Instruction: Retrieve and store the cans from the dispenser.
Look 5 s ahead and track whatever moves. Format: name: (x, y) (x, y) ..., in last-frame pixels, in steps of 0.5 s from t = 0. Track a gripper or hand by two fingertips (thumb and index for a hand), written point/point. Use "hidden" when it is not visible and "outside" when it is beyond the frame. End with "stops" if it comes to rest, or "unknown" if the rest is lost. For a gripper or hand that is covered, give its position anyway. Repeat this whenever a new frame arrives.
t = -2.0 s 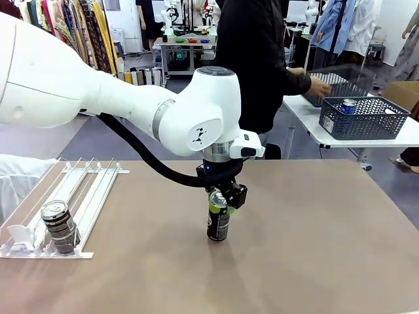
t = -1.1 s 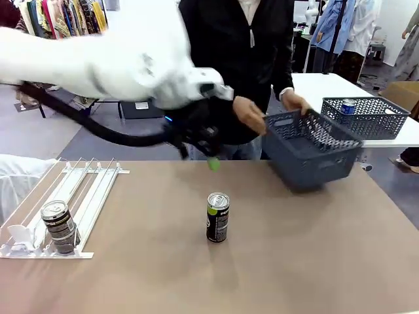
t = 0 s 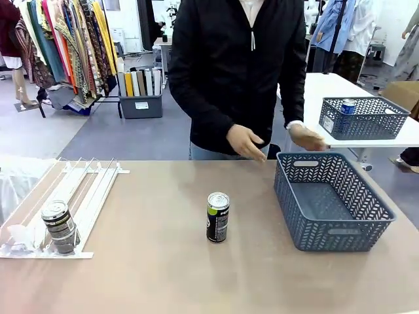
black and green Pepsi can: (217, 217) (217, 217) (217, 217) (217, 217) (217, 217) (217, 217) (268, 181) (329, 173) (331, 178) stops
hand on the left: (263, 142)/(266, 159) (199, 159)/(196, 167) outside outside (211, 147)/(208, 152) (226, 188)/(220, 200) (276, 162)/(269, 178) (344, 158)/(340, 168) (338, 151)/(334, 165) (260, 156)/(256, 167) (198, 161)/(194, 169)
hand on the right: (319, 138)/(325, 147) (284, 154)/(287, 162) outside outside (274, 158)/(276, 164) (268, 157)/(272, 164) (266, 154)/(271, 161) (270, 156)/(274, 159) (273, 155)/(276, 159) (275, 156)/(278, 161) (276, 157)/(280, 163)
robot's left gripper: outside outside outside (38, 155)/(17, 175) (63, 177)/(25, 176) (64, 177)/(26, 176) (66, 206)/(29, 203) (78, 217)/(43, 217) (78, 221)/(43, 220) (73, 224)/(48, 224) (71, 222)/(47, 222)

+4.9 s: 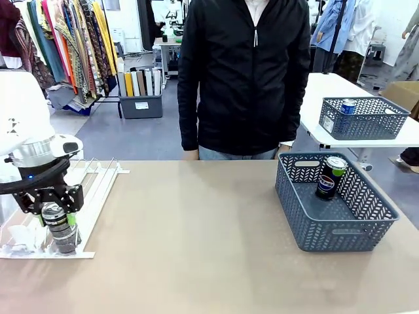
black and silver Pepsi can: (61, 228) (52, 198) (39, 140) (89, 149) (138, 159) (184, 184) (204, 214) (199, 216) stops
hand on the left: (198, 160)/(194, 169) (198, 162)/(194, 170) outside outside outside outside outside outside outside outside (211, 165)/(209, 175)
hand on the right: (276, 157)/(280, 163) (276, 158)/(280, 164) (272, 158)/(275, 166) (264, 159)/(268, 166) (257, 160)/(260, 166) (251, 160)/(255, 167) (252, 160)/(256, 167) stops
robot's left gripper: (71, 223)/(48, 224) (62, 194)/(37, 194) (50, 137)/(23, 138) (52, 146)/(26, 147) (115, 150)/(93, 154) (208, 183)/(187, 182) (213, 214)/(194, 208) (209, 217)/(190, 210) (212, 217)/(187, 209) (209, 190)/(178, 185) (119, 132)/(91, 152)

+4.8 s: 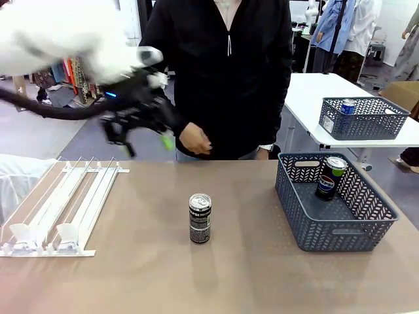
black and green Pepsi can: (331, 178) (331, 178) (331, 178) (331, 178) (331, 178) (331, 178) (331, 178) (331, 178) (330, 177) (330, 154) (332, 96)
black and silver Pepsi can: (200, 218) (200, 218) (247, 200) (294, 182) (304, 178) (304, 178) (304, 178) (304, 178) (303, 177) (306, 155) (317, 100)
gray plastic basket: (335, 201) (335, 201) (335, 201) (335, 201) (335, 201) (335, 201) (335, 201) (335, 201) (334, 201) (336, 173) (343, 105)
hand on the left: (210, 143)/(211, 149) (211, 198)/(207, 213) (260, 178)/(254, 193) (308, 158)/(301, 173) (251, 145)/(248, 158) (200, 159)/(196, 166) (209, 156)/(205, 163) (232, 147)/(230, 153) (260, 147)/(259, 160) (291, 139)/(290, 159) (313, 99)/(314, 109)
hand on the right: (254, 160)/(259, 167) (255, 158)/(259, 165) (259, 157)/(263, 163) (262, 157)/(267, 162) (267, 156)/(271, 162) (269, 158)/(274, 164) (277, 156)/(282, 161) (293, 151)/(298, 155) (312, 150)/(319, 152) (320, 134)/(329, 131) (308, 86)/(315, 81)
robot's left gripper: (169, 151)/(137, 158) (43, 132)/(29, 166) (19, 131)/(16, 168) stops

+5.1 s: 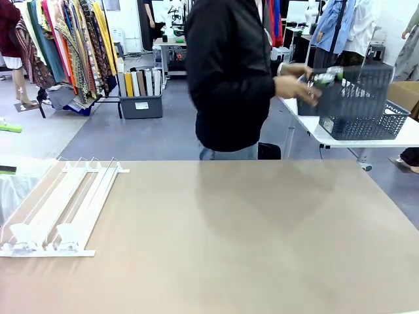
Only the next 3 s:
black and green Pepsi can: (333, 84) (329, 72) (326, 97) stops
black and silver Pepsi can: (319, 89) (325, 64) (320, 92) stops
gray plastic basket: (344, 92) (342, 71) (333, 97) stops
hand on the left: (318, 91)/(318, 99) (334, 75)/(331, 83) (325, 96)/(322, 102) (270, 130)/(268, 138) (186, 160)/(182, 168) (182, 160)/(178, 168) outside
hand on the right: (306, 76)/(312, 71) (302, 63)/(308, 57) (298, 82)/(304, 80) (273, 121)/(280, 126) (256, 157)/(261, 160) (265, 159)/(270, 164) (283, 160)/(287, 167)

